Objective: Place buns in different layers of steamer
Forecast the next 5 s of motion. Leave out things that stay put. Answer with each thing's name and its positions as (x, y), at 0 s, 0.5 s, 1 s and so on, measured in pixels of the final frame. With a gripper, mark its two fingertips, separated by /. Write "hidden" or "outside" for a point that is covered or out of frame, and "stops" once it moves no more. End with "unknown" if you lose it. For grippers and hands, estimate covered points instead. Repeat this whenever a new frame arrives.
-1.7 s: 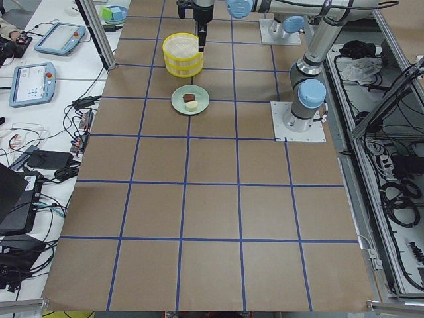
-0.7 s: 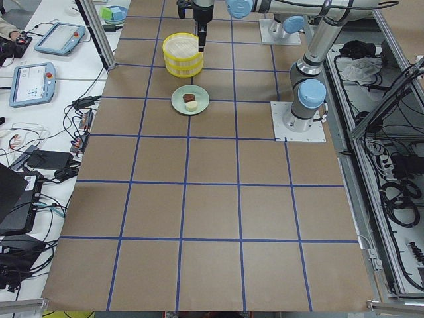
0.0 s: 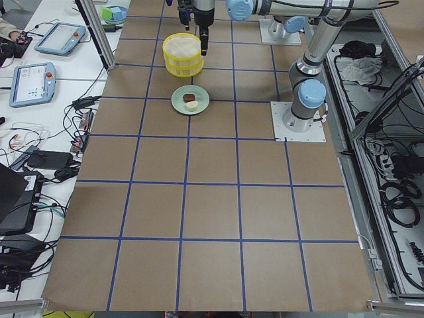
yellow steamer layer: (183, 50) (183, 47) (183, 44) (185, 34) (191, 18) (197, 9) (202, 4) stops
robot's left gripper: (203, 56)/(203, 43) (199, 72)/(197, 59) (187, 90)/(184, 77) (183, 103)/(180, 92) (187, 108)/(183, 98) (189, 109)/(186, 99) (190, 111)/(187, 101) (191, 112)/(188, 102) (191, 112)/(188, 102) (191, 111)/(188, 102) (190, 109)/(189, 106)
robot's right gripper: (188, 31)/(189, 22) (189, 40)/(190, 33) (190, 38)/(190, 37) (189, 25)/(189, 24) (192, 1)/(192, 1) outside outside stops

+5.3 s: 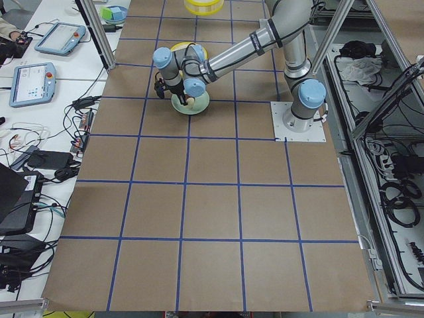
yellow steamer layer: (204, 1) (204, 1) (204, 1) (204, 1) (203, 2) (201, 5) (198, 7) (194, 19) (190, 34) (186, 48) (187, 48)
white bun: (189, 102) (187, 88) (185, 74) (183, 60) (184, 59) (185, 60) (185, 61) hidden hidden hidden hidden
robot's left gripper: (186, 105)/(186, 104) (178, 87)/(178, 86) (177, 66)/(177, 65) (180, 59)/(179, 58) (182, 53)/(182, 52) (182, 56)/(180, 45) (177, 65)/(175, 52) (174, 78)/(175, 66) (179, 93)/(184, 81) (187, 98)/(192, 86) (188, 100)/(193, 88)
robot's right gripper: outside outside outside outside outside outside outside (189, 15)/(189, 14) (186, 33)/(186, 32) (188, 37)/(188, 36) (188, 36)/(188, 35)

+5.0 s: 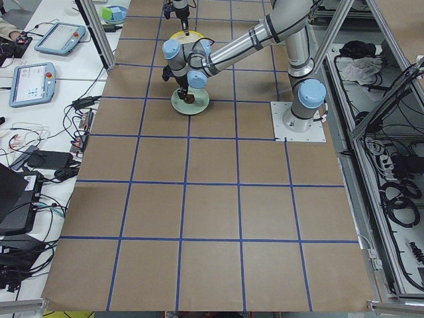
brown bun: (189, 98) (189, 97) (186, 94) (184, 91) (182, 86) (181, 82) (180, 77) (180, 76) (180, 75) (180, 75) (180, 71)
robot's left gripper: (188, 101)/(193, 88) (186, 102)/(192, 91) (187, 100)/(190, 96) (184, 94)/(184, 92) (180, 87)/(181, 86) (179, 83)/(179, 81) (179, 79)/(179, 77) stops

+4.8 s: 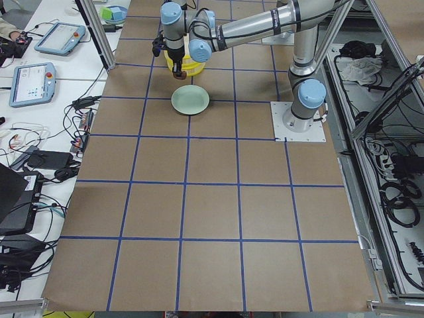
brown bun: (180, 75) (180, 66) (181, 56) (181, 48) (180, 44) (182, 42) (184, 41) (183, 41) (180, 40) stops
robot's left gripper: (180, 77)/(180, 75) (180, 77)/(180, 75) (180, 63)/(180, 62) (181, 49)/(181, 48) (180, 46)/(179, 44) (180, 48)/(177, 39) (184, 45)/(180, 30) (189, 41)/(185, 26) (186, 52)/(185, 39) (190, 61)/(191, 49) (202, 57)/(202, 46)
robot's right gripper: (186, 36)/(186, 36) (187, 37)/(187, 36) (187, 36)/(187, 36) (187, 37)/(187, 36) (187, 37)/(187, 37) (188, 35)/(188, 34) (191, 12)/(193, 3) outside outside stops

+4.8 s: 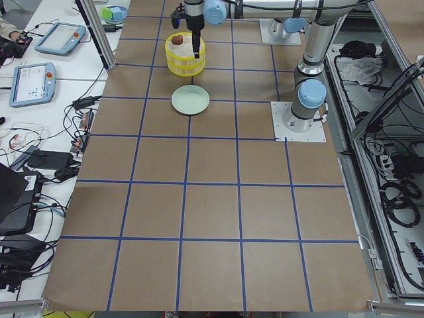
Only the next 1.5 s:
robot's left gripper: (197, 59)/(197, 48) (204, 55)/(204, 43) (207, 55)/(208, 42) (208, 57)/(208, 44)

